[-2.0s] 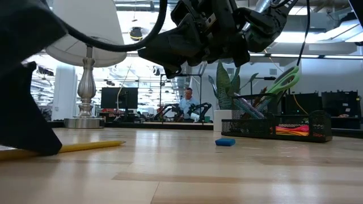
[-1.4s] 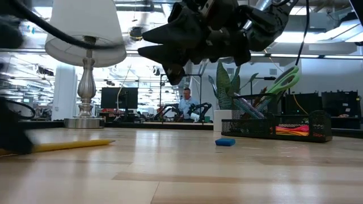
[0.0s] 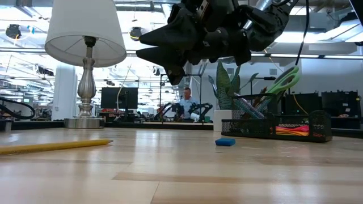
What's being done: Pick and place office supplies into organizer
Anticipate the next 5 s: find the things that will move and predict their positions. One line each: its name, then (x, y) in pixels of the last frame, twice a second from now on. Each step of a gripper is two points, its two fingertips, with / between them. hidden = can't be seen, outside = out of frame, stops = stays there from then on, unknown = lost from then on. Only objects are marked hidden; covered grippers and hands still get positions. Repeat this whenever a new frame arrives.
yellow pencil: (50, 147) (54, 147) (58, 147) (61, 146) (65, 143) (69, 142) (73, 129) (76, 118) (79, 110) (95, 101) (120, 90)
robot's left gripper: outside outside outside outside (48, 148)/(48, 148) (49, 139)/(49, 139) (58, 128)/(58, 128) (65, 117)/(65, 117) (86, 104)/(86, 105) (89, 109)/(89, 109) (89, 93)/(96, 98)
robot's right gripper: (140, 40)/(137, 52) (140, 40)/(137, 52) (140, 40)/(137, 52) (140, 40)/(137, 52) (151, 30)/(142, 41) (152, 76)/(145, 79) (116, 102)/(112, 102) (113, 112)/(109, 111) (113, 118)/(109, 116) (115, 122)/(114, 122) (111, 122)/(111, 122)

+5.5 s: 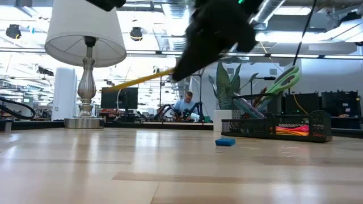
yellow pencil: (145, 79) (188, 86) (232, 94) (259, 98) (260, 96) (262, 95) (262, 95) (262, 95) hidden hidden hidden
robot's left gripper: (112, 12)/(121, 9) (111, 6)/(118, 4) (105, 6)/(111, 4) (102, 8)/(108, 6) (101, 9)/(106, 8) (101, 8)/(108, 6) outside outside (96, 10)/(106, 4) (90, 14)/(99, 8) (84, 11)/(93, 4)
robot's right gripper: (166, 83)/(166, 83) (265, 55)/(265, 55) (268, 74)/(268, 73) (271, 86)/(270, 86) (257, 90)/(254, 87) (259, 70)/(254, 67) outside (254, 28)/(240, 33) (219, 122)/(208, 121) (222, 129)/(210, 128) (225, 131)/(212, 130)

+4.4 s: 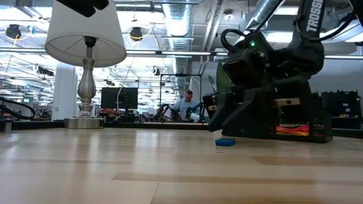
blue eraser: (225, 142) (225, 142) (225, 142) (225, 142) (222, 142) (211, 141) (211, 141) (211, 140) (207, 140) (200, 138) (184, 106)
robot's left gripper: (92, 15)/(101, 9) (84, 11)/(93, 4) (84, 11)/(93, 4) (82, 13)/(91, 7) (80, 14)/(88, 8) (78, 17)/(87, 11) (74, 19)/(81, 14) (74, 18)/(79, 16) (75, 17)/(79, 15) (78, 18)/(83, 16) (95, 7)/(100, 4)
robot's right gripper: (221, 130)/(208, 129) (230, 134)/(216, 132) (213, 121)/(199, 120) (224, 146)/(201, 137) (237, 146)/(218, 145) (205, 136)/(191, 133) (206, 140)/(192, 139) (206, 135)/(192, 135) (205, 140)/(191, 139) (199, 146)/(186, 144) (178, 125)/(176, 126)

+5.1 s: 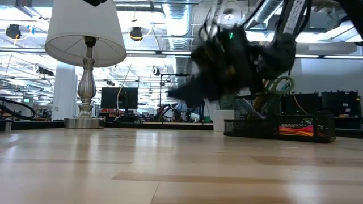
blue eraser: (178, 93) (219, 95) (245, 101) (248, 114) (250, 126) stops
robot's left gripper: (98, 4)/(103, 1) (101, 1)/outside outside outside outside outside outside (78, 27)/(79, 23) (76, 24)/(77, 18) outside (90, 24)/(84, 17)
robot's right gripper: (169, 99)/(168, 100) (213, 87)/(213, 87) (243, 105)/(244, 105) (242, 106)/(245, 105) (232, 99)/(236, 98) (256, 37)/(253, 42) outside (302, 21)/(291, 27) (307, 16)/(296, 21) (308, 13)/(298, 18) (309, 28)/(298, 32)

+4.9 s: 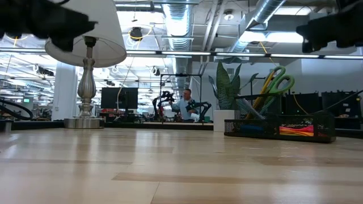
robot's left gripper: (96, 23)/(91, 17) (84, 12)/(77, 7) (83, 40)/(77, 36) (83, 44)/(77, 39) stops
robot's right gripper: (308, 23)/(298, 28) (305, 35)/(296, 39) (308, 42)/(298, 46) stops

